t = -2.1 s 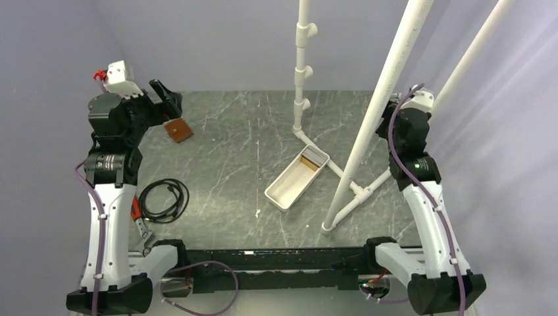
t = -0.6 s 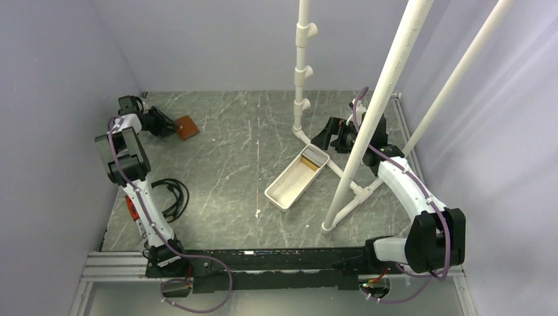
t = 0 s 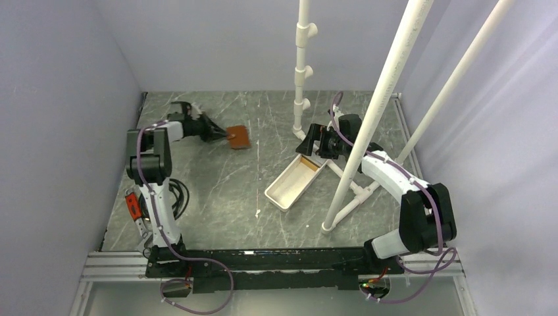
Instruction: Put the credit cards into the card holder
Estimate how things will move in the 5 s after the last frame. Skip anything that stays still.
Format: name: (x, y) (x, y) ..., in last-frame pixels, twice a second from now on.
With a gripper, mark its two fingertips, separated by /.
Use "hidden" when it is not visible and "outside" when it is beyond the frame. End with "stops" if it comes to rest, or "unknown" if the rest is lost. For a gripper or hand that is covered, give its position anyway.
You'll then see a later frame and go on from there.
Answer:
brown leather card holder: (238, 137) (266, 130) (281, 137) (282, 140) (279, 143) (279, 145) (279, 144) (278, 142) (277, 143) (266, 149) (250, 158)
robot's left gripper: (227, 133)/(227, 133) (258, 126)/(258, 126) (272, 135)/(273, 132) (270, 135)/(278, 135) (268, 143)/(275, 144) (266, 144)/(278, 146) (270, 146)/(270, 146) (262, 136)/(264, 136) (258, 135)/(268, 134) (257, 135)/(257, 135) (243, 147)/(243, 147)
robot's right gripper: (297, 150)/(315, 152) (281, 138)/(296, 141) (283, 133)/(284, 133) (283, 137)/(284, 138) (280, 139)/(281, 140) (280, 140)/(281, 141) (281, 141)/(282, 141) (281, 133)/(281, 134) (276, 139)/(276, 139) (270, 139)/(272, 139) (265, 144)/(280, 139)

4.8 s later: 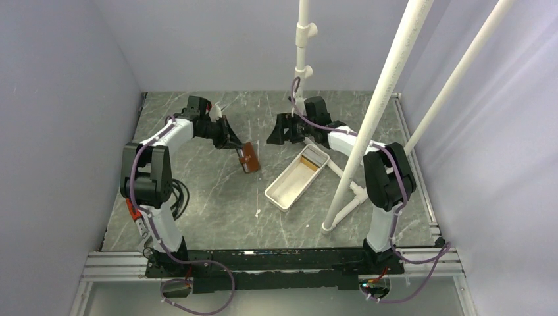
brown leather card holder: (248, 158) (254, 158) (257, 155) (259, 153) (260, 150) (261, 149) (260, 150) (258, 153) (261, 153) stops
robot's left gripper: (244, 146)/(244, 146) (245, 148)/(245, 148) (251, 144)/(251, 144) (241, 154)/(253, 145) (241, 157)/(259, 149) (244, 160)/(247, 159) (245, 163)/(245, 163) (244, 161)/(244, 161) (246, 152)/(246, 152) stops
robot's right gripper: (267, 141)/(281, 139) (256, 158)/(270, 149) (262, 159)/(270, 153) (266, 148)/(266, 148) (269, 146)/(269, 146) (269, 147)/(269, 147) (275, 145)/(283, 143) (269, 148)/(283, 140) (265, 145)/(278, 138) (259, 148)/(269, 142) (257, 154)/(267, 148)

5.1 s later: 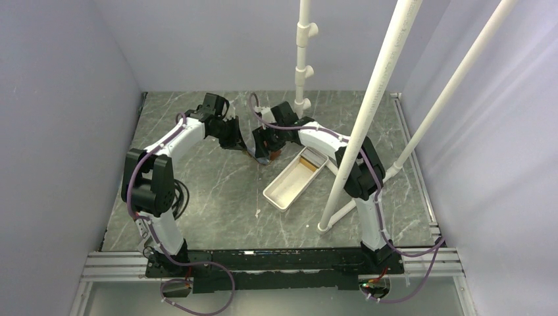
brown leather card holder: (263, 153) (256, 150) (255, 154) (255, 160) (255, 166) (255, 165) (256, 164) (258, 163) stops
robot's left gripper: (247, 149)/(247, 149) (243, 160)/(243, 160) (240, 174)/(240, 174) (237, 183)/(237, 183) (229, 180)/(238, 179) (227, 169)/(237, 161) (237, 174)/(240, 170) (241, 166)/(241, 166) (242, 160)/(242, 160) stops
robot's right gripper: (256, 156)/(266, 150) (261, 153)/(266, 150) (265, 142)/(271, 140) (262, 149)/(276, 142) (253, 153)/(258, 151) (255, 159)/(258, 158) (255, 158)/(258, 158) (255, 159)/(258, 158) (250, 161)/(262, 155) stops

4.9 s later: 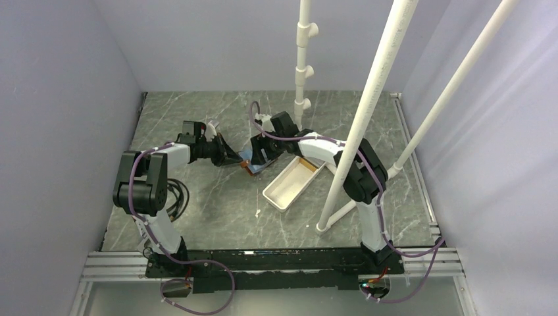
robot's left gripper: (242, 160)/(242, 160) (242, 164)/(242, 164) (225, 168)/(235, 164) (251, 162)/(251, 162) (248, 176)/(248, 176) (243, 169)/(251, 165) (258, 175)/(271, 169) (264, 190)/(279, 185) (269, 185)/(279, 183) stops
robot's right gripper: (251, 163)/(263, 157) (249, 162)/(260, 156) (263, 155)/(271, 152) (257, 156)/(262, 154) (261, 156)/(264, 155) (264, 152)/(276, 150) (299, 156)/(316, 145) (310, 165)/(325, 151) (310, 161)/(325, 148) (309, 164)/(324, 149) (310, 162)/(321, 151)

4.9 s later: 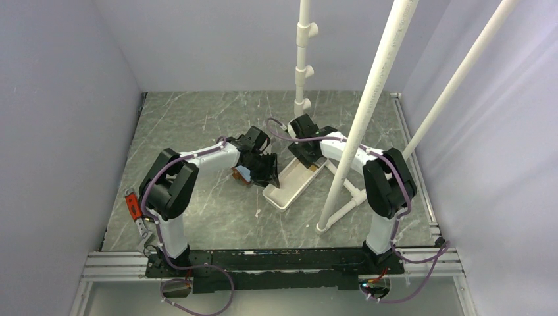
gold credit card: (308, 163) (308, 163) (308, 163) (308, 163) (308, 163) (308, 163) hidden hidden (310, 155) (294, 138) (259, 152)
robot's left gripper: (270, 187)/(279, 186) (270, 187)/(279, 186) (271, 188)/(279, 187) (271, 188)/(279, 187) (272, 188)/(279, 187) (272, 188)/(279, 187) (272, 187)/(279, 187) (272, 187)/(278, 187) (271, 188)/(279, 187) (249, 172)/(266, 167) (228, 182)/(242, 171)
robot's right gripper: (310, 162)/(321, 151) (311, 161)/(320, 153) (310, 161)/(317, 155) (305, 166)/(316, 156) (309, 164)/(318, 156) (312, 160)/(315, 157) (312, 160)/(314, 158) (312, 158)/(312, 158) (314, 154)/(314, 154) (295, 132)/(295, 132) (261, 148)/(261, 148)

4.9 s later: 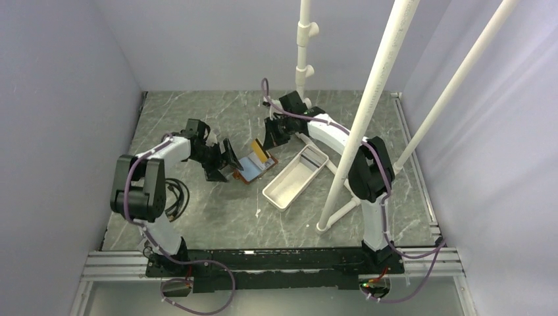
gold credit card: (260, 151) (255, 160) (258, 160) (257, 161) (256, 163) (254, 165) (248, 169) stops
robot's right gripper: (263, 148)/(263, 148) (259, 157)/(259, 157) (263, 154)/(263, 154) (261, 158)/(261, 158) (261, 161)/(261, 161) (259, 163)/(259, 163) (253, 168)/(254, 168) (252, 168)/(255, 167) (249, 169)/(252, 168) (252, 168)/(256, 167) (256, 166)/(257, 166)

